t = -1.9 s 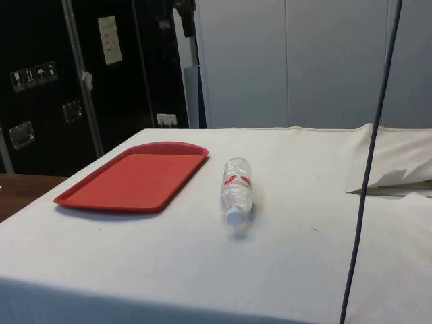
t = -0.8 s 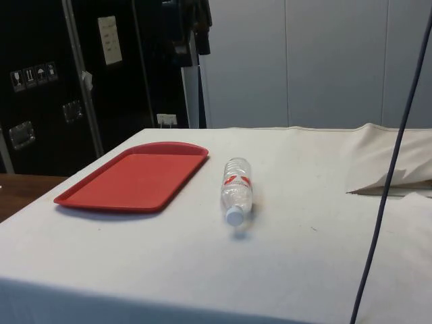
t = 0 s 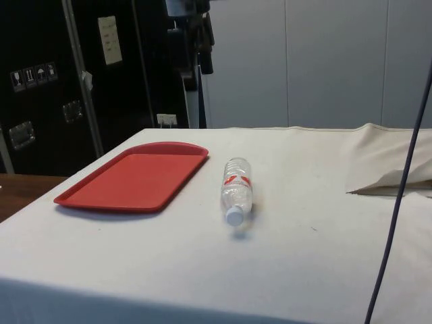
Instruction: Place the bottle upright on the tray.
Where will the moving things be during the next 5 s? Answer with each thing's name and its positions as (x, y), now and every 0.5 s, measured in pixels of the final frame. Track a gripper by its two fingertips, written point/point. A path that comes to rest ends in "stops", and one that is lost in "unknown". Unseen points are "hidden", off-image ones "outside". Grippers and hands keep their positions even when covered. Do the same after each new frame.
black two-finger gripper: (191, 90)/(207, 73) (193, 94)/(209, 76) (205, 109)/(218, 90) (210, 119)/(218, 99) (212, 127)/(216, 107) (217, 131)/(218, 111) (225, 134)/(220, 116) (230, 139)/(220, 121) (233, 146)/(219, 129) (236, 155)/(219, 138) (240, 160)/(220, 143)

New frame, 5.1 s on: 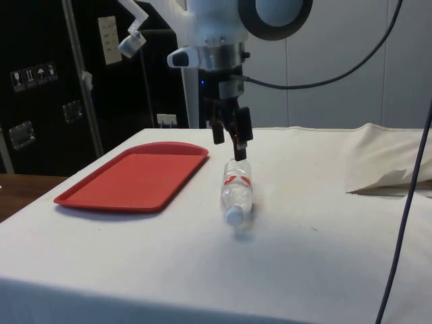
black two-finger gripper: (241, 160)/(219, 143) (243, 159)/(217, 144) (245, 159)/(216, 146) (248, 160)/(215, 147) (251, 160)/(215, 149) (253, 159)/(214, 151) (255, 160)/(213, 154) (256, 159)/(211, 156) (256, 158)/(209, 157) stops

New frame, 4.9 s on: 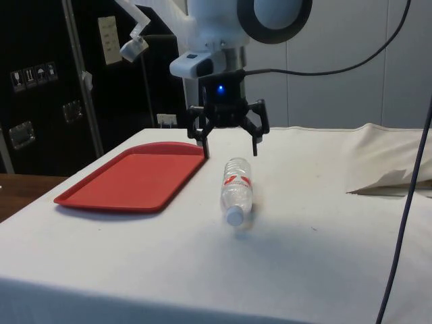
black two-finger gripper: (256, 155)/(207, 158) (256, 155)/(207, 159) (256, 156)/(207, 161) (257, 156)/(208, 162) (259, 157)/(210, 164) (259, 157)/(211, 164) stops

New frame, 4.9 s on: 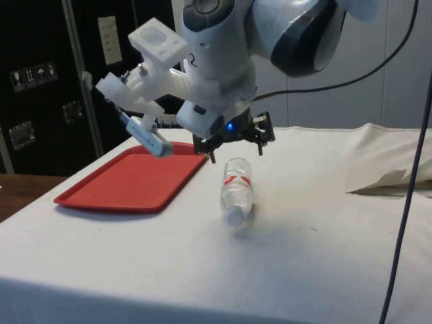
black two-finger gripper: (261, 155)/(214, 163) (260, 158)/(213, 165) (257, 163)/(210, 169) (253, 172)/(207, 176) (255, 180)/(209, 184) (256, 184)/(210, 188) (257, 187)/(211, 190) (258, 190)/(213, 193) (256, 191)/(216, 193) (251, 190)/(222, 192) (245, 188)/(228, 189)

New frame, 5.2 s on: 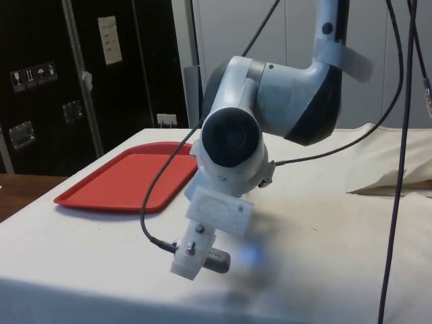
clear plastic water bottle: (236, 186) hidden (229, 166) (223, 155) (213, 144) (203, 134) (195, 132) (187, 130) (180, 129) (174, 129) (167, 128)
black two-finger gripper: (244, 188)/(228, 189) (242, 178)/(225, 180) (238, 169)/(221, 170) (231, 159)/(214, 159) (221, 148)/(204, 147) (211, 138)/(194, 137) (203, 138)/(186, 136) (195, 137)/(179, 135) (188, 138)/(172, 135) (180, 140)/(165, 136) (173, 142)/(158, 138)

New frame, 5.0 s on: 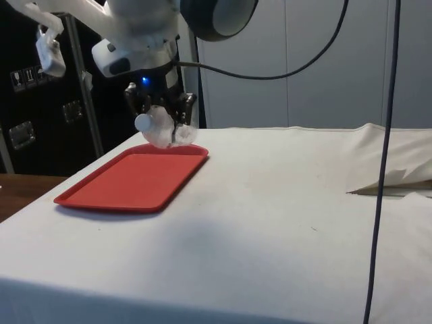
clear plastic water bottle: (167, 128) (159, 130) (151, 130) (148, 127) (144, 122) (137, 118) (127, 115) (122, 113) (121, 110) stops
black two-finger gripper: (173, 142)/(158, 138) (164, 143)/(150, 138) (155, 143)/(142, 138) (151, 139)/(139, 133) (146, 133)/(135, 128) (139, 126)/(128, 121) (129, 120)/(119, 116) (125, 116)/(115, 112) (123, 112)/(114, 108) stops

